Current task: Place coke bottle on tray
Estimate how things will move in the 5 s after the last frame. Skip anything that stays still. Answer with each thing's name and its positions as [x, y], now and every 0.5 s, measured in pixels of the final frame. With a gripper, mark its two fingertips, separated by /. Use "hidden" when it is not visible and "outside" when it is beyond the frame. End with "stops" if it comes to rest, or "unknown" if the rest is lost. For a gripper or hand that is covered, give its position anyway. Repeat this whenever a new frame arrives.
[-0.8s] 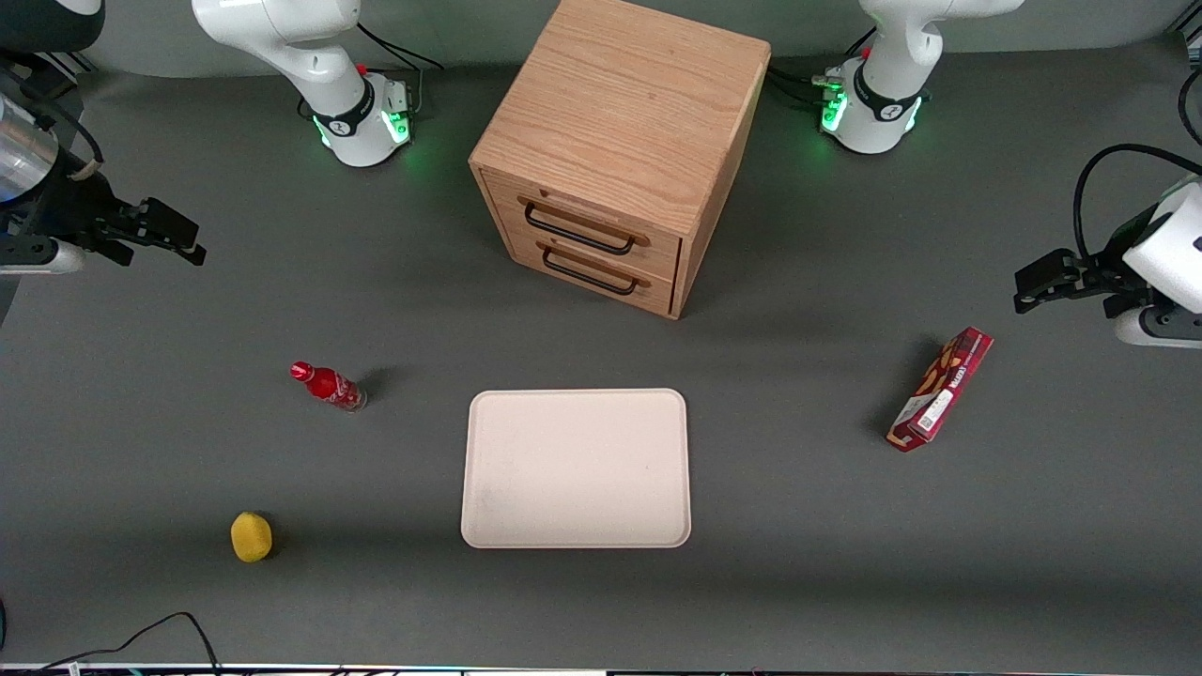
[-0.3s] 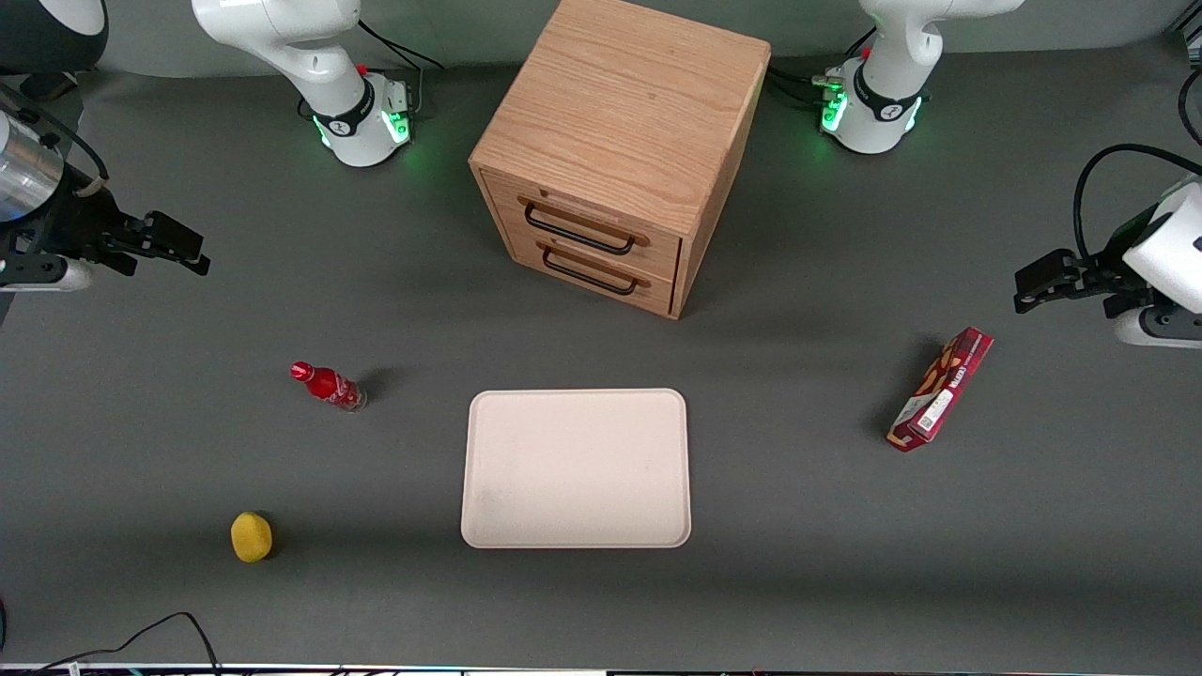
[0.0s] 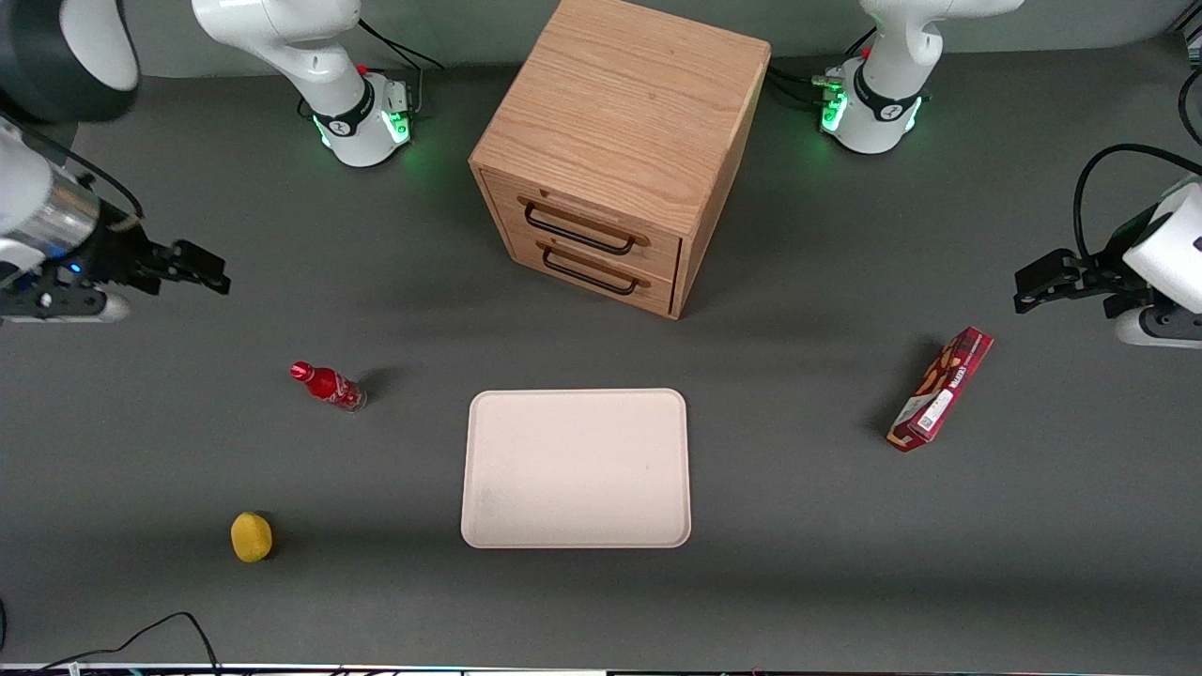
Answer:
red coke bottle: [329, 387] [329, 387] [329, 387] [329, 387] [323, 383] [285, 359] [250, 336] [356, 383] [433, 450] [478, 500] [481, 514]
gripper: [163, 289]/[227, 289] [246, 354]/[301, 352] [273, 369]/[323, 367] [289, 374]/[323, 372] [301, 375]/[319, 375] [245, 349]/[265, 348] [171, 305]/[195, 303] [323, 374]/[346, 375] [446, 460]/[466, 462] [453, 488]/[472, 491] [456, 500]/[475, 503]

